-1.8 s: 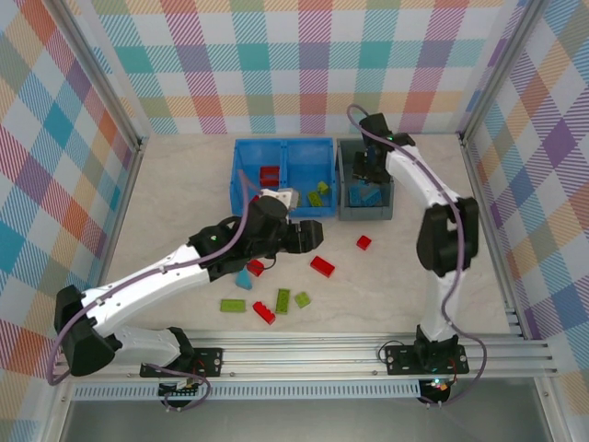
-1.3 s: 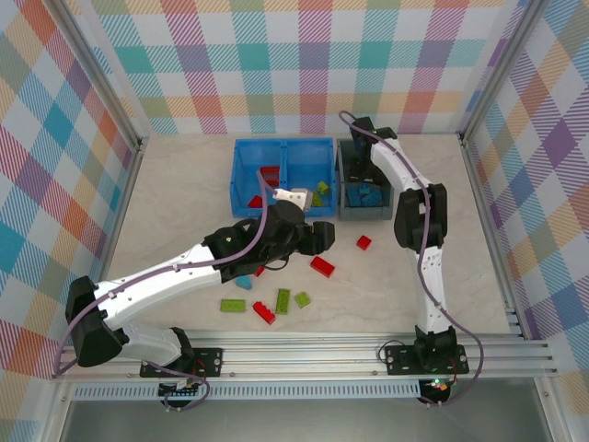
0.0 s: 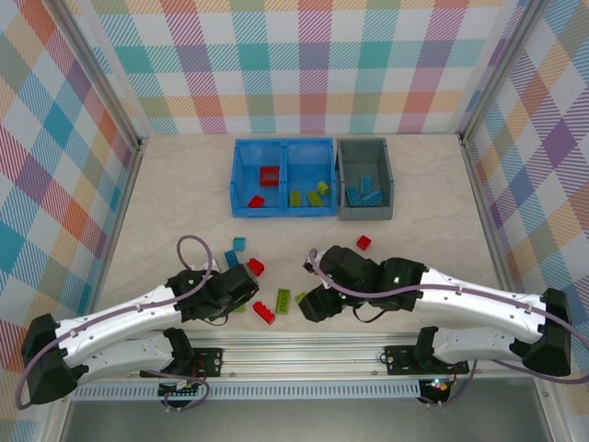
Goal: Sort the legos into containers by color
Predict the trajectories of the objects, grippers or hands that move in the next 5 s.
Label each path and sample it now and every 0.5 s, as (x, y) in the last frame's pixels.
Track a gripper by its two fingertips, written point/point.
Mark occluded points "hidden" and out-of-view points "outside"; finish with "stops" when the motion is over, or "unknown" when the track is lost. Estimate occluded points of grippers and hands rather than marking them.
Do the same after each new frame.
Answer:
chunky red square brick: (256, 267) hidden hidden hidden hidden hidden hidden hidden hidden (251, 185) (251, 185)
robot's left gripper: (220, 302)/(241, 290) (235, 297)/(251, 280) (257, 270)/(272, 256) (255, 271)/(268, 258) (254, 271)/(264, 262) (257, 251)/(265, 246) (244, 183)/(252, 180) (250, 182)/(258, 182) (245, 188)/(262, 187) (226, 170)/(247, 166) (174, 242)/(198, 232)
robot's right gripper: (304, 306)/(319, 293) (299, 300)/(315, 287) (300, 294)/(318, 282) (304, 287)/(322, 276) (304, 286)/(323, 275) (309, 280)/(328, 270) (308, 235)/(328, 233) (299, 227)/(319, 227) (306, 230)/(326, 231) (300, 243)/(321, 240) (242, 283)/(267, 277)

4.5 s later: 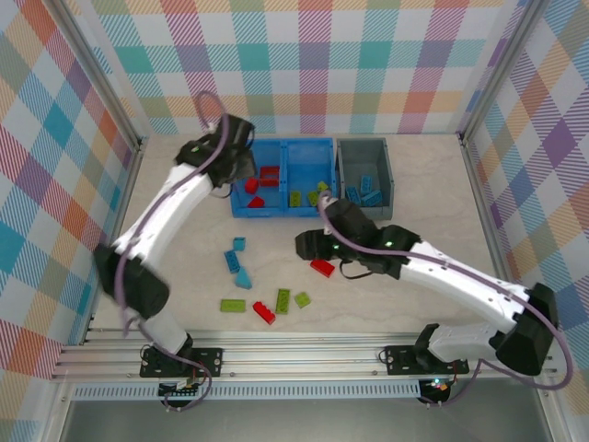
blue sloped brick: (243, 279) hidden (243, 279) (244, 280) hidden hidden (360, 182) (359, 179) (352, 183) stops
robot's left gripper: (226, 171)/(246, 166) (174, 243)/(197, 233) (163, 261)/(186, 253) (166, 262)/(188, 255) (178, 258)/(199, 252) (254, 230)/(274, 228) (333, 219)/(358, 226) (356, 218)/(380, 227) (327, 232)/(352, 237) (242, 296)/(262, 285) (249, 308)/(263, 293)
robot's right gripper: (299, 244)/(319, 240) (242, 283)/(267, 278) (227, 279)/(254, 283) (239, 281)/(254, 285) (258, 273)/(272, 275) (352, 186)/(365, 192) (352, 169)/(364, 173) (351, 173)/(366, 179) (355, 151)/(372, 159) (315, 251)/(332, 241) (307, 302)/(321, 285)

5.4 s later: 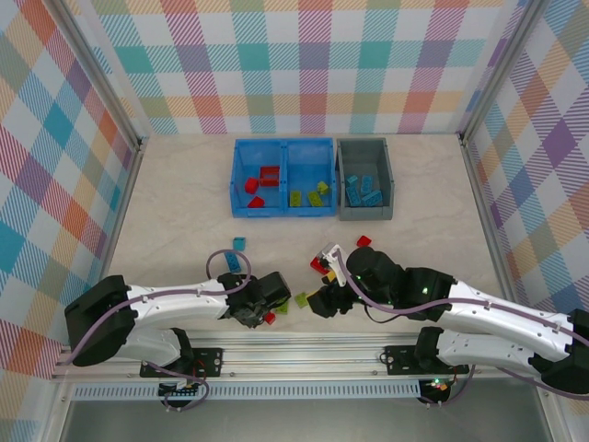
long red studded brick: (264, 312) (259, 254) (253, 196) stops
red wedge brick: (256, 202) (256, 202) (256, 202) (265, 201) (274, 201) (274, 201) (274, 201) (274, 201) (274, 201) (274, 201) hidden
robot's left gripper: (257, 312)/(266, 302) (259, 288)/(264, 283) (246, 189)/(252, 185) (259, 193)/(265, 191) (255, 190)/(270, 184) (233, 202)/(252, 195) (216, 275)/(235, 271) (176, 284)/(196, 274) (166, 283)/(186, 273) (179, 273)/(199, 264) (275, 224)/(295, 221)
robot's right gripper: (307, 298)/(322, 281) (309, 291)/(325, 277) (279, 239)/(300, 228) (281, 234)/(303, 225) (284, 242)/(305, 235) (290, 264)/(311, 258) (277, 279)/(300, 276) (221, 276)/(247, 266) (223, 268)/(237, 261) (236, 262)/(245, 257) (351, 181)/(361, 183)

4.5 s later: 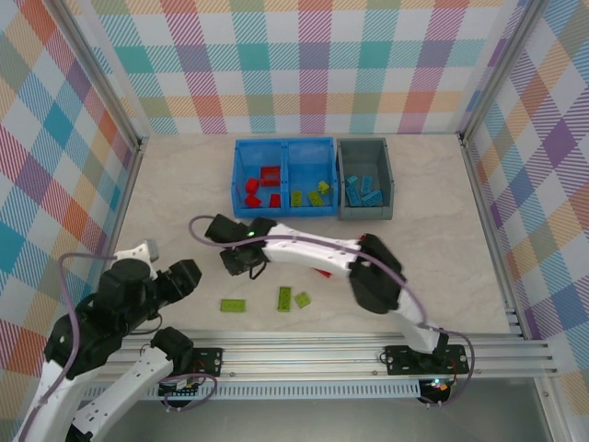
red rectangular brick: (322, 266) (322, 266) (322, 266) (322, 266) (322, 266) (322, 266) hidden hidden hidden hidden (260, 190)
robot's left gripper: (178, 274)/(198, 265) (273, 224)/(293, 221) (334, 205)/(356, 207) (342, 211)/(364, 216) (300, 230)/(322, 231) (273, 271)/(296, 268) (316, 273)/(336, 260) (318, 278)/(329, 268) (303, 259)/(311, 253) (250, 192)/(259, 187) (257, 192)/(266, 188)
robot's right gripper: (235, 263)/(245, 258) (350, 181)/(360, 183) (353, 168)/(362, 171) (349, 161)/(366, 167) (347, 148)/(367, 151) (348, 257)/(369, 255) (359, 268)/(381, 265) (360, 268)/(381, 265) (356, 267)/(377, 263) (298, 248)/(319, 239) (286, 235)/(307, 226)

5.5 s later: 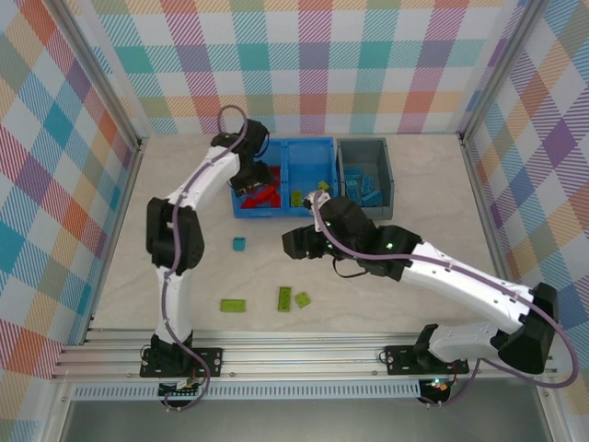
small blue square brick: (239, 244) hidden hidden hidden hidden hidden hidden hidden (369, 170) stops
robot's left gripper: (246, 191)/(264, 184) (171, 228)/(196, 215) (152, 262)/(177, 251) (158, 264)/(182, 254) (186, 239)/(207, 229) (304, 207)/(328, 208) (338, 198)/(362, 200) (337, 210)/(360, 214) (343, 226)/(366, 231) (355, 239)/(376, 251) (355, 241)/(370, 251)
robot's right gripper: (284, 239)/(306, 231) (223, 250)/(251, 246) (230, 249)/(254, 247) (236, 246)/(245, 245) (265, 222)/(276, 220) (360, 177)/(370, 180) (360, 165)/(369, 168) (354, 163)/(372, 170) (375, 145)/(398, 157) (402, 212)/(429, 220) (397, 221)/(423, 229)

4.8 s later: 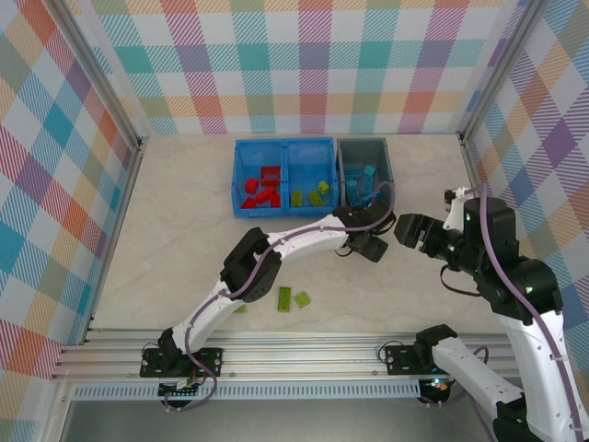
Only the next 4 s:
robot's left gripper: (357, 238)/(375, 251) (358, 242)/(366, 247) (317, 231)/(327, 234) (255, 174)/(264, 173) (248, 168)/(257, 168) (244, 172)/(262, 170) (234, 172)/(257, 167) (230, 266)/(252, 263) (228, 278)/(249, 273)
robot's right gripper: (398, 221)/(425, 228) (395, 223)/(421, 231) (366, 229)/(389, 229) (284, 227)/(306, 220) (261, 209)/(282, 204) (269, 215)/(290, 210) (289, 247)/(311, 241) (299, 303)/(319, 292) (300, 315)/(318, 303)

